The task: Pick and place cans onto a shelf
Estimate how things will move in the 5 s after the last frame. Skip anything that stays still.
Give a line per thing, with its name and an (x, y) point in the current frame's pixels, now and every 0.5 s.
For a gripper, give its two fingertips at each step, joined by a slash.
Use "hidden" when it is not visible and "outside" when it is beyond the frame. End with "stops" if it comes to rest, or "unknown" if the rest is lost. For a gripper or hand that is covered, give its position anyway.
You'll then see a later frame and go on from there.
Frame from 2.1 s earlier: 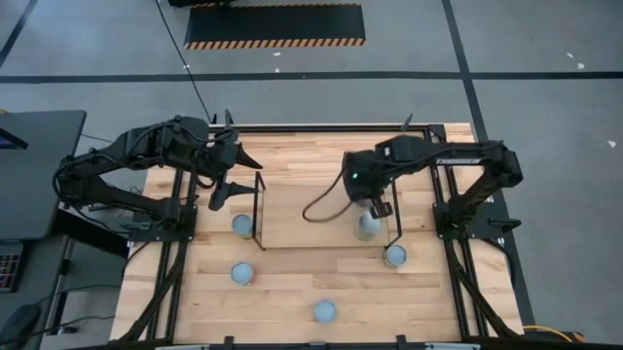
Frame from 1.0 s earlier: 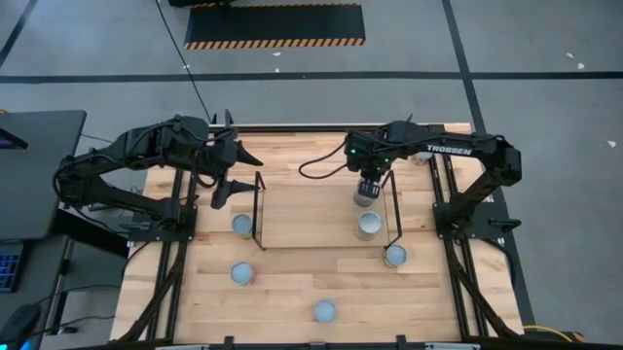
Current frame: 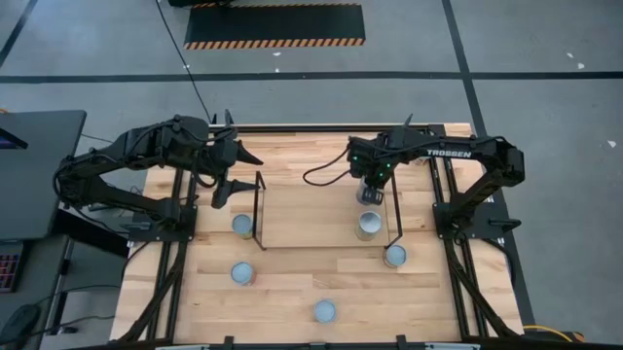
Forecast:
short yellow-label can: (394, 257) (394, 257) (394, 257) hidden (394, 257) (394, 257) (394, 257) (393, 257) (377, 260) (360, 263) (344, 261)
robot's left gripper: (263, 164)/(260, 187) (263, 161)/(261, 184) (268, 143)/(268, 167) (264, 128)/(268, 151) stops
robot's right gripper: (370, 185)/(370, 185) (364, 178)/(364, 178) (350, 188)/(350, 188) (362, 247)/(362, 247) (400, 292)/(402, 285) (405, 283)/(417, 261) (398, 268)/(409, 244) (388, 267)/(395, 244) (391, 280)/(394, 262) (375, 300)/(372, 278) (325, 257)/(320, 234)

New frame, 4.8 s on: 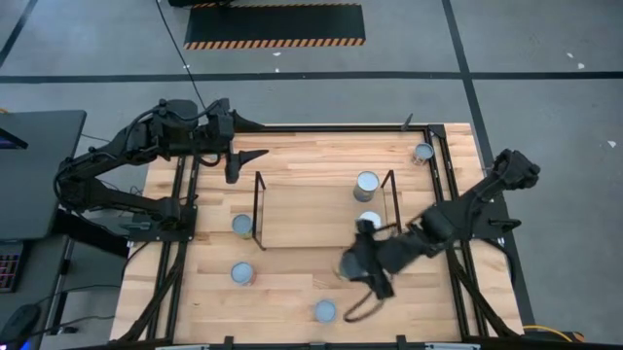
short yellow-label can: (350, 265) (336, 253) (321, 241) (306, 229) stops
robot's left gripper: (264, 127)/(268, 150) (265, 127)/(269, 150) (265, 126)/(269, 149) (265, 127)/(269, 150) (265, 127)/(269, 150) (264, 130)/(268, 152) (262, 133)/(266, 155) (264, 131)/(268, 153) (272, 134)/(277, 155) (276, 140)/(279, 161) (273, 144)/(276, 165)
robot's right gripper: (349, 280)/(343, 256) (308, 238)/(306, 218) (303, 237)/(302, 218) (302, 243)/(300, 221) (302, 240)/(300, 217) (298, 238)/(296, 214) (337, 194)/(342, 169) (413, 140)/(435, 133) (421, 139)/(440, 148) (421, 142)/(438, 155) (419, 141)/(436, 153)

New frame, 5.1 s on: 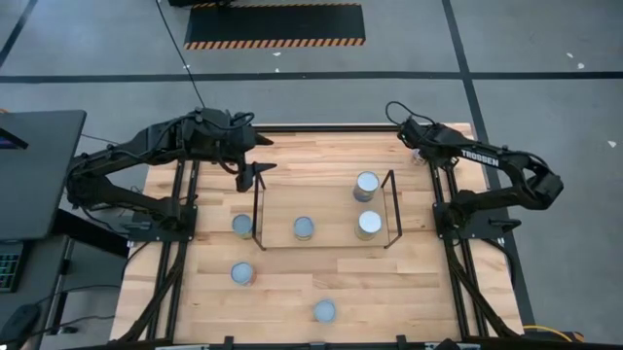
robot's left gripper: (273, 144)/(276, 165) (273, 143)/(276, 165) (273, 144)/(276, 165) (273, 144)/(276, 165) (273, 144)/(276, 165) (272, 141)/(275, 163) (262, 140)/(266, 162) (242, 132)/(247, 154) stops
robot's right gripper: (420, 142)/(437, 154) (424, 145)/(439, 157) (419, 146)/(436, 155) (415, 147)/(435, 157) (416, 147)/(431, 155) (389, 105)/(407, 110) (309, 141)/(327, 136) (294, 197)/(311, 190) (296, 203)/(313, 196) (293, 204)/(313, 195) (288, 203)/(307, 188)

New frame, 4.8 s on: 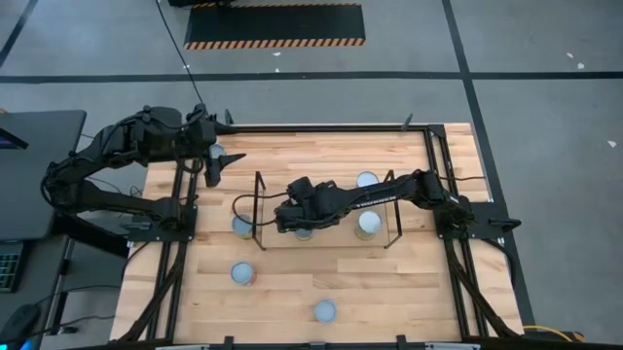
red and white label can: (243, 273) (243, 273) (243, 273) (243, 273) (243, 273) (243, 273) (243, 273) (243, 273) (243, 273) (257, 278) (277, 283)
robot's left gripper: (241, 132)/(246, 154) (236, 161)/(237, 182) (242, 212)/(240, 231) (233, 240)/(229, 260) (232, 241)/(228, 261) (232, 241)/(228, 261) (232, 241)/(228, 261) (228, 248)/(223, 267) (215, 262)/(212, 279) (237, 267)/(236, 279) (274, 275)/(273, 284)
robot's right gripper: (291, 199)/(311, 189) (302, 229)/(315, 207) (311, 242)/(311, 221) (301, 199)/(302, 188) (305, 202)/(305, 202) (304, 199)/(304, 199) (307, 197)/(307, 197) (293, 209)/(293, 209) (311, 267)/(311, 266) (330, 281)/(330, 280) (313, 287)/(313, 281)

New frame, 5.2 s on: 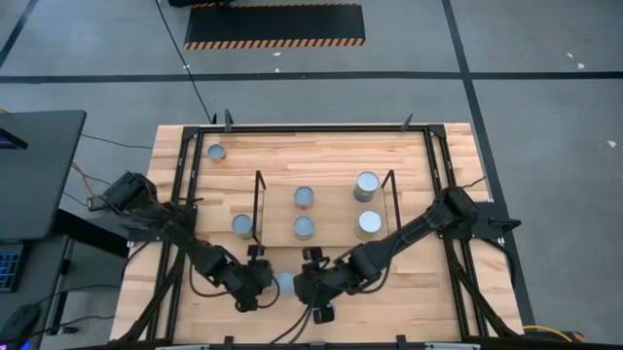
red and white label can: (285, 285) (285, 285) (285, 285) (293, 268) (303, 246) (313, 225) (338, 183) (333, 196) stops
robot's left gripper: (272, 276)/(271, 285) (249, 279)/(249, 288) (252, 273)/(251, 282) (252, 272)/(251, 281) (242, 259)/(240, 269) (237, 246)/(237, 256) (239, 243)/(238, 253) (238, 203)/(239, 212) stops
robot's right gripper: (300, 297)/(297, 282) (283, 296)/(279, 266) (281, 297)/(277, 268) (283, 299)/(280, 271) (286, 294)/(282, 273) (307, 248)/(304, 225) (333, 191)/(337, 172) (329, 203)/(331, 186) (333, 201)/(336, 181) (329, 203)/(332, 182) (356, 188)/(360, 169)

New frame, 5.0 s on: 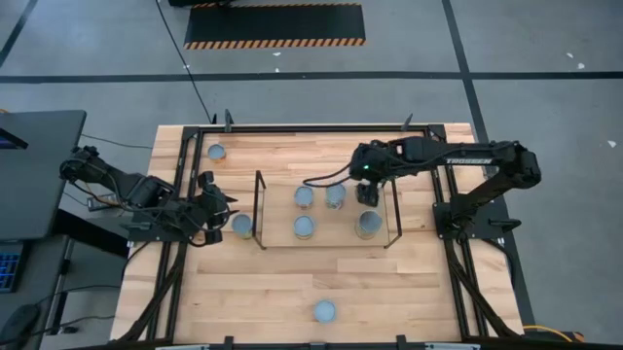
robot's left gripper: (237, 201)/(239, 210) (237, 198)/(239, 208) (237, 198)/(239, 208) (238, 197)/(240, 207) (240, 197)/(242, 206) (239, 197)/(241, 206) (235, 208)/(237, 217) (230, 202)/(237, 218) (239, 203)/(246, 226) (241, 214)/(246, 236) (240, 218)/(244, 232)
robot's right gripper: (356, 188)/(360, 169) (370, 178)/(371, 177) (369, 185)/(369, 184) (349, 177)/(349, 177) (332, 193)/(332, 193) (333, 189)/(333, 189) (328, 191)/(328, 191) (334, 227)/(334, 227) (338, 234)/(338, 234) stops

